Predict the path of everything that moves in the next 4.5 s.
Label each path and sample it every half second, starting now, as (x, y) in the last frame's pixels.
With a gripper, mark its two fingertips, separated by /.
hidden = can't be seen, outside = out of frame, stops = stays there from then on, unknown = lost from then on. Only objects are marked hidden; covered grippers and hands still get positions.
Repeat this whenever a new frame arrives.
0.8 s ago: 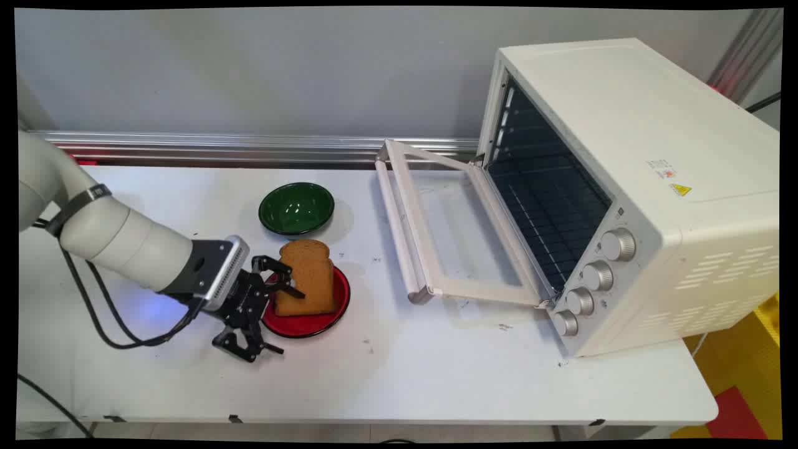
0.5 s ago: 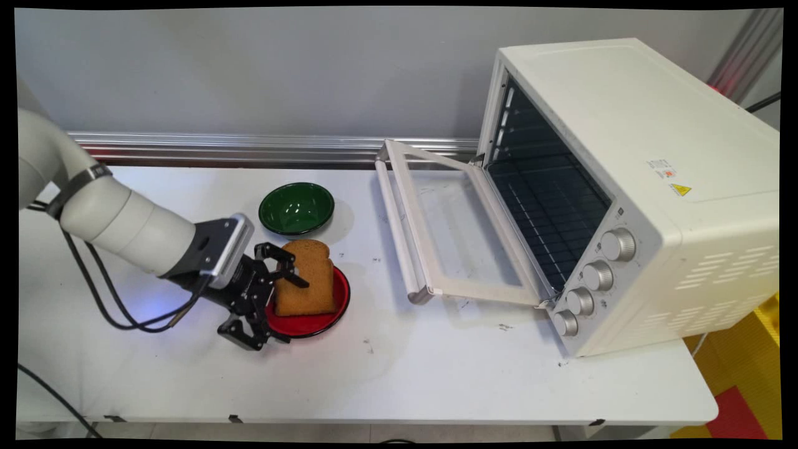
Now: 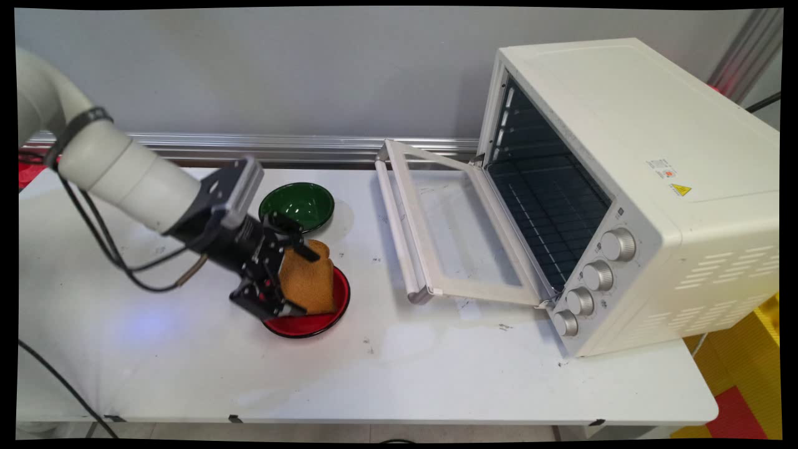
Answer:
white-framed glass oven door: (455, 224) (455, 224) (455, 224) (455, 224) (455, 224) (455, 224) (455, 224) (455, 224) (463, 215) (480, 199)
black robot gripper: (317, 258)/(304, 312) (325, 209)/(324, 253) (328, 194)/(328, 233) (331, 194)/(331, 223) (337, 207)/(336, 222) (353, 220)/(349, 225) (374, 232)/(370, 237) (395, 233)/(393, 238) (418, 216)/(415, 221) (445, 191)/(442, 196)

